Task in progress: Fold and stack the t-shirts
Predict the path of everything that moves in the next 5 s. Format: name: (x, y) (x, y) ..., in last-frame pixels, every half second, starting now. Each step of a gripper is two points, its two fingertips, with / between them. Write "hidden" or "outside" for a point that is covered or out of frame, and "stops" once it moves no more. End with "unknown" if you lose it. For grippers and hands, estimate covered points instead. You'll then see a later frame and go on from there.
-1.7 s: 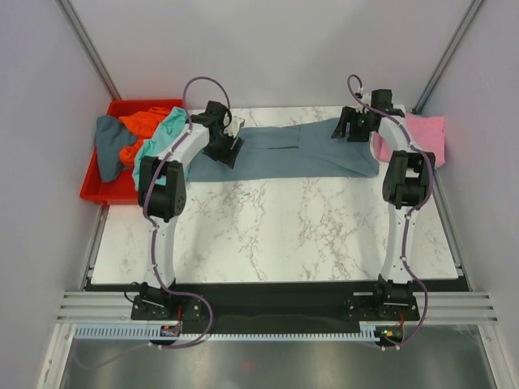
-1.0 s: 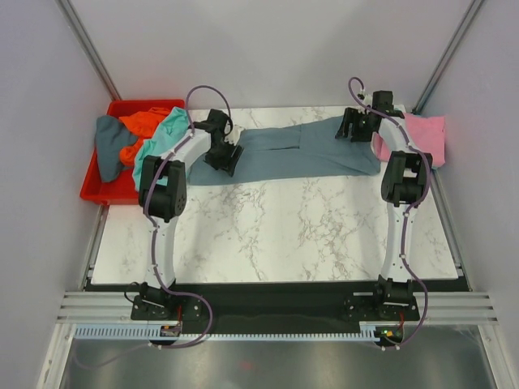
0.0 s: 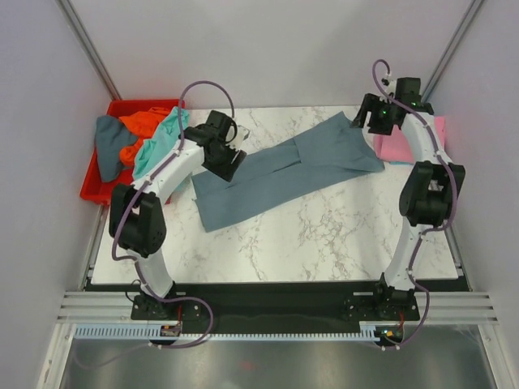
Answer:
grey-blue t-shirt: (290, 172) (290, 172) (290, 172) (288, 174) (285, 176) (288, 182) (286, 193) stops
robot's left gripper: (215, 171)/(230, 180) (197, 173)/(211, 177) (202, 175)/(210, 178) (204, 185)/(204, 185) (222, 205)/(222, 205) (242, 229)/(242, 229) (261, 250)/(261, 250) (261, 235)/(270, 256) (233, 208)/(250, 219) (242, 252)/(256, 250) (243, 256)/(256, 251)
robot's right gripper: (351, 127)/(368, 131) (361, 168)/(377, 178) (363, 169)/(377, 179) (356, 161)/(357, 162) (344, 138)/(346, 139) (329, 124)/(331, 125) (314, 125)/(316, 126) (327, 123)/(339, 129) (332, 200)/(341, 210) (320, 242)/(331, 252) (312, 260)/(324, 269)

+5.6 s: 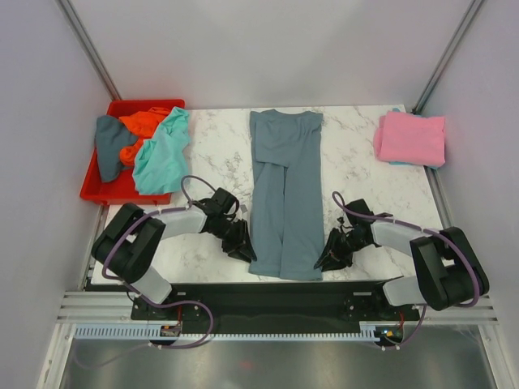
grey-blue t-shirt: (286, 194) (286, 193) (288, 165) (289, 157) (289, 153) (289, 153) (288, 153) (288, 153) (288, 153) (286, 156) (282, 159)
robot's left gripper: (252, 260)/(256, 259) (256, 256)/(256, 256) (262, 194)/(262, 194) (264, 162)/(264, 162) (254, 158)/(266, 156) (247, 174)/(263, 171) (246, 203)/(261, 197) (260, 197)/(272, 191) (264, 194)/(270, 191) (266, 192)/(266, 192) (262, 195)/(262, 195)
robot's right gripper: (314, 267)/(318, 270) (315, 259)/(315, 259) (320, 187)/(320, 187) (317, 156)/(317, 156) (313, 145)/(316, 147) (334, 149)/(342, 157) (326, 184)/(332, 194) (324, 188)/(330, 198) (318, 191)/(321, 195) (323, 185)/(323, 185) (324, 186)/(324, 186)

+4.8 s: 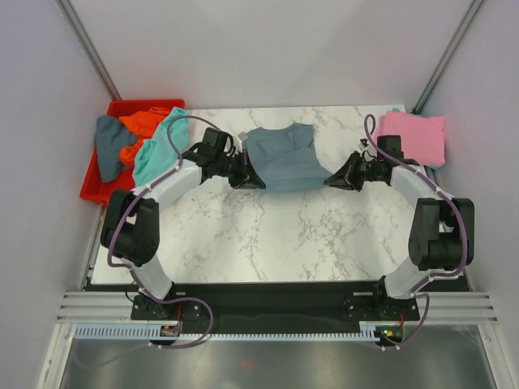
grey-blue t-shirt: (285, 160) (279, 158) (280, 158) (277, 149) (275, 147) (275, 147) (275, 147) (275, 147) (275, 147) (271, 147) (270, 146)
robot's left gripper: (264, 187)/(264, 187) (260, 186)/(260, 186) (252, 158)/(252, 158) (247, 145)/(249, 144) (229, 133)/(245, 131) (232, 160)/(249, 156) (233, 146)/(248, 142) (246, 132)/(259, 133) (253, 148)/(266, 149) stops
robot's right gripper: (326, 183)/(326, 183) (317, 162)/(317, 163) (304, 137)/(304, 137) (295, 127)/(295, 128) (299, 107)/(307, 113) (292, 126)/(299, 132) (311, 130)/(319, 138) (318, 137)/(323, 147) (310, 138)/(315, 148) (292, 141)/(297, 150) (292, 147)/(292, 147)

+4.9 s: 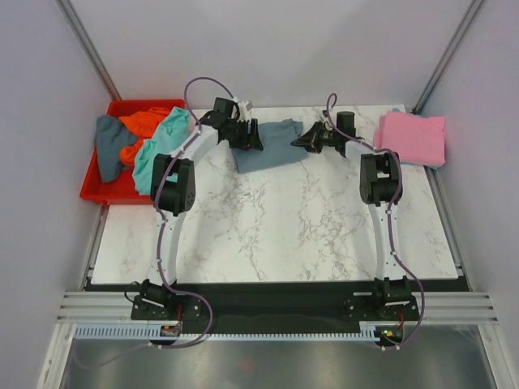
grey-blue t-shirt: (269, 146) (273, 144) (326, 131) (357, 128) (386, 124) (400, 122) (409, 124) (406, 131) stops
robot's left gripper: (249, 148)/(263, 149) (233, 129)/(250, 131) (226, 146)/(243, 147) (230, 156)/(247, 157) (233, 160)/(249, 160) (236, 160)/(252, 161) (240, 161)/(256, 162) (242, 167)/(258, 168) (248, 169)/(266, 173) (247, 170)/(267, 176) (227, 119)/(251, 129)
robot's right gripper: (292, 147)/(292, 147) (301, 141)/(301, 141) (351, 123)/(351, 123) (380, 118)/(380, 118) (407, 112)/(407, 112) (423, 110)/(423, 110) (446, 113)/(446, 113) (434, 129)/(434, 129) (434, 124)/(434, 124) (429, 124)/(452, 131) (409, 92)/(439, 97)

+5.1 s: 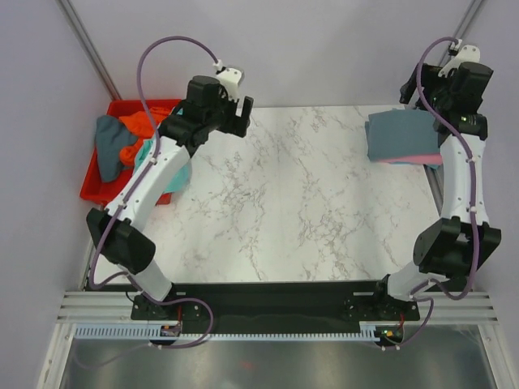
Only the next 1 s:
robot's left gripper: (223, 113)/(249, 122) (206, 121)/(232, 127) (172, 133)/(201, 135)
robot's right gripper: (404, 90)/(433, 94) (360, 149)/(381, 159) (365, 129)/(398, 130)

